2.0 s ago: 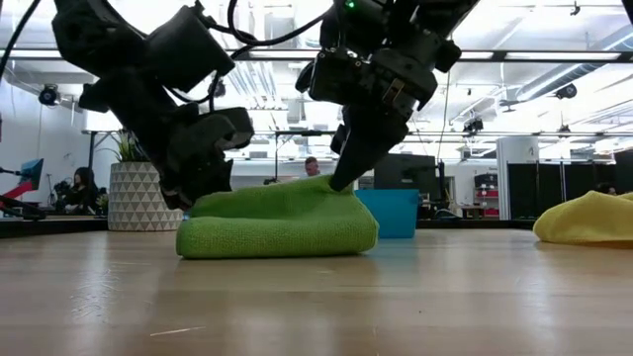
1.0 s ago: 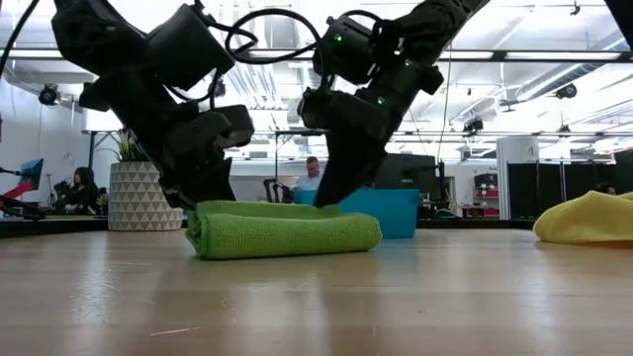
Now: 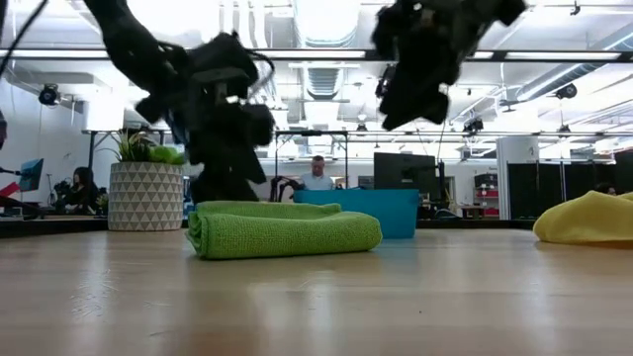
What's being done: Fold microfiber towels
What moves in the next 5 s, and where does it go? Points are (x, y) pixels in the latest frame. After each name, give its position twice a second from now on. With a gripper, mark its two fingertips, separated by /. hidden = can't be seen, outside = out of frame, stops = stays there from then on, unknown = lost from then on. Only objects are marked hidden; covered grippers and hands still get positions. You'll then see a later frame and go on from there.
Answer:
green microfiber towel: (282, 230) (312, 231) (318, 233) (326, 230) (326, 228) (314, 227) (323, 222) (319, 222) (316, 222) stops
robot's left gripper: (257, 204)/(260, 181) (265, 279)/(277, 255) (267, 284)/(267, 284) (298, 241)/(298, 241) (303, 222)/(303, 222) (284, 231)/(284, 231) (293, 213)/(293, 213) (292, 213)/(292, 213) (292, 214)/(292, 214) (292, 215)/(292, 215) (294, 183)/(295, 191)
robot's right gripper: (380, 114)/(382, 127) (439, 83)/(440, 102) (423, 69)/(425, 89) (418, 151)/(432, 188) (379, 183)/(395, 220) (390, 189)/(398, 215) (381, 198)/(391, 211) (360, 235)/(371, 248) (357, 233)/(368, 243) (362, 202)/(370, 214) (365, 187)/(372, 209)

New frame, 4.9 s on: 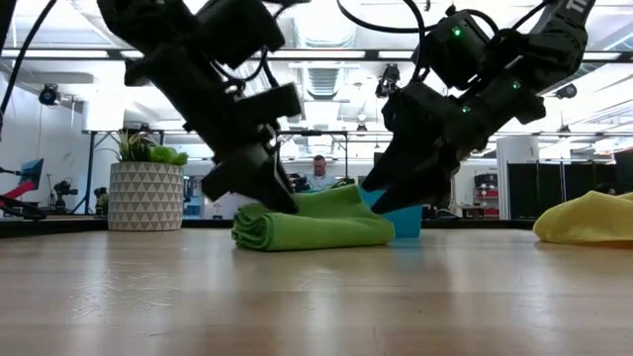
green microfiber towel: (315, 223) (313, 228) (307, 227) (318, 230) (327, 230) (333, 230) (339, 230) (340, 230) (342, 230) (344, 229) (349, 225)
robot's left gripper: (294, 201)/(293, 207) (294, 185)/(297, 175) (255, 239)/(264, 236) (265, 250)/(279, 241) (279, 247)/(294, 237) (282, 281)/(299, 271) (284, 286)/(300, 276) (285, 286)/(301, 275) (286, 285)/(303, 275) (291, 283)/(307, 271) (314, 243)/(333, 224)
robot's right gripper: (364, 190)/(372, 209) (374, 163)/(377, 192) (362, 167)/(391, 211) (365, 207)/(401, 247) (354, 222)/(390, 261) (339, 222)/(376, 261) (349, 209)/(386, 249) (362, 215)/(390, 245) (356, 207)/(377, 233) (362, 217)/(374, 231) (370, 226)/(371, 227)

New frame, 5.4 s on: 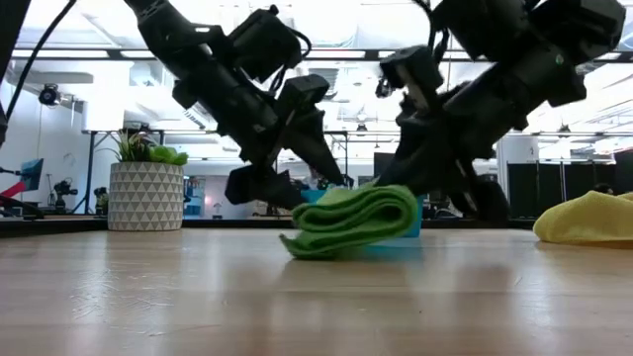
green microfiber towel: (354, 221) (399, 200) (392, 133) (387, 61) (368, 32) (364, 37) (361, 45) (361, 57) (361, 70) (366, 61) (346, 53)
robot's left gripper: (313, 211)/(337, 182) (318, 181)/(340, 150) (339, 150)/(350, 109) (329, 133)/(326, 89) (345, 101)/(332, 57) (348, 45)/(327, 1) (342, 30)/outside (345, 33)/outside (362, 44)/(351, 7) (361, 31)/(360, 30) (339, 15)/(339, 15)
robot's right gripper: (372, 202)/(373, 203) (404, 169)/(404, 170) (398, 102)/(398, 103) (401, 28)/(401, 29) outside (378, 7)/(378, 7) (383, 13)/(383, 13) (382, 35)/(382, 35) (375, 44)/(375, 45) (378, 35)/(378, 37) (379, 7)/(384, 43)

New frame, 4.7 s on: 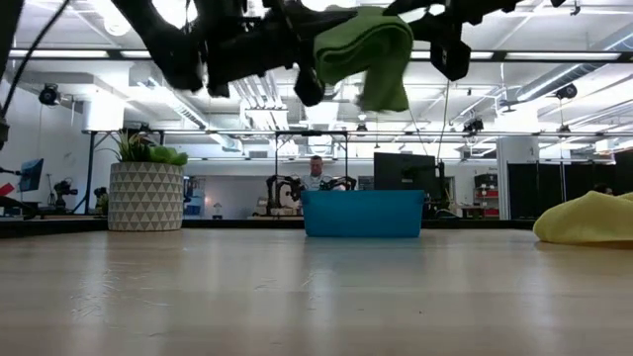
green microfiber towel: (369, 51) (343, 51) (321, 58) (294, 76) (291, 80) (289, 84) (338, 123) (351, 125) (373, 101) (388, 95) (401, 94)
robot's left gripper: (354, 17)/(354, 16) (335, 2)/(335, 2) (312, 29)/(312, 29) (285, 21)/(285, 21) (275, 29)/(275, 29) (272, 40)/(272, 39) (295, 47)/(290, 32) (317, 51)/(317, 34) (331, 81)/(331, 63) (339, 122)/(338, 108) (327, 82)/(327, 81)
robot's right gripper: (383, 18)/(384, 33) (375, 14)/(382, 54) (372, 22)/(379, 61) (351, 12)/(352, 46) (302, 32)/(297, 69) (305, 77)/(305, 79) (346, 80)/(346, 80) (354, 63)/(354, 63) (375, 14)/(375, 14) outside outside

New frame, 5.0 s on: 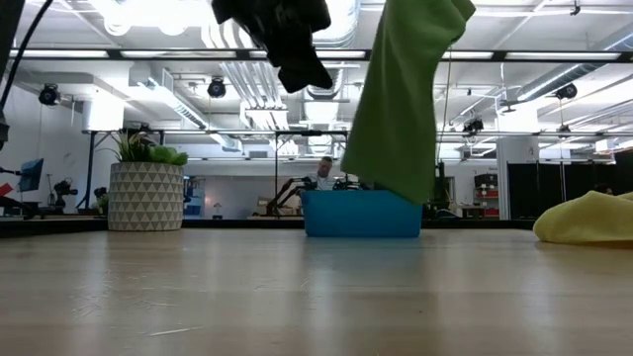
green microfiber towel: (401, 94) (401, 88) (394, 85) (381, 69) (377, 74) (371, 109) (422, 175) (461, 201) (460, 192) (465, 191) (458, 197)
robot's left gripper: (327, 82)/(327, 81) (351, 98)/(344, 68) (328, 107)/(327, 105) (272, 80)/(272, 80) (250, 47)/(250, 47) (237, 68)/(237, 68) (214, 106)/(214, 106) (288, 107)/(288, 105) (330, 133)/(331, 106) (305, 259)/(305, 259) (165, 239)/(165, 239)
robot's right gripper: outside outside outside outside (466, 37)/(466, 37) (435, 85)/(435, 85) (461, 146)/(461, 146) (445, 118)/(445, 118) (449, 116)/(449, 116) (482, 112)/(482, 112) (560, 105)/(559, 105)

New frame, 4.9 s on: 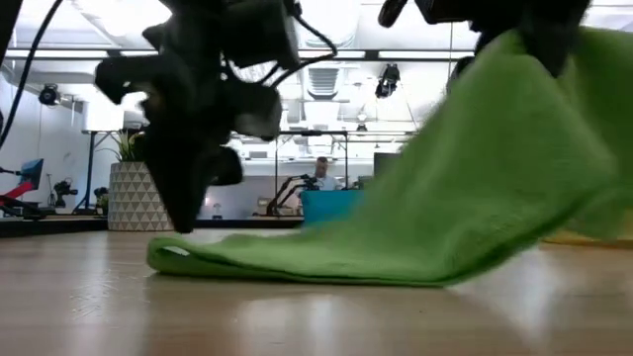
green microfiber towel: (460, 193) (450, 212) (441, 231) (405, 247) (346, 252) (302, 249) (277, 249) (270, 252) (252, 255) (252, 255) (232, 256)
robot's left gripper: (186, 230)/(186, 230) (176, 226)/(176, 226) (287, 207)/(287, 207) (214, 267)/(214, 267) (137, 285)/(137, 285) (135, 247)/(135, 247) (166, 209)/(166, 209) (103, 261)/(103, 261) (188, 154)/(188, 154) (323, 163)/(323, 163) (395, 249)/(395, 249)
robot's right gripper: (545, 80)/(545, 80) (615, 270)/(615, 270) (565, 235)/(558, 239) (529, 150)/(507, 168) (529, 190)/(505, 200) (526, 255)/(500, 255) (410, 168)/(406, 185) (444, 253)/(442, 255) (424, 209)/(424, 210) (439, 29)/(439, 36) outside

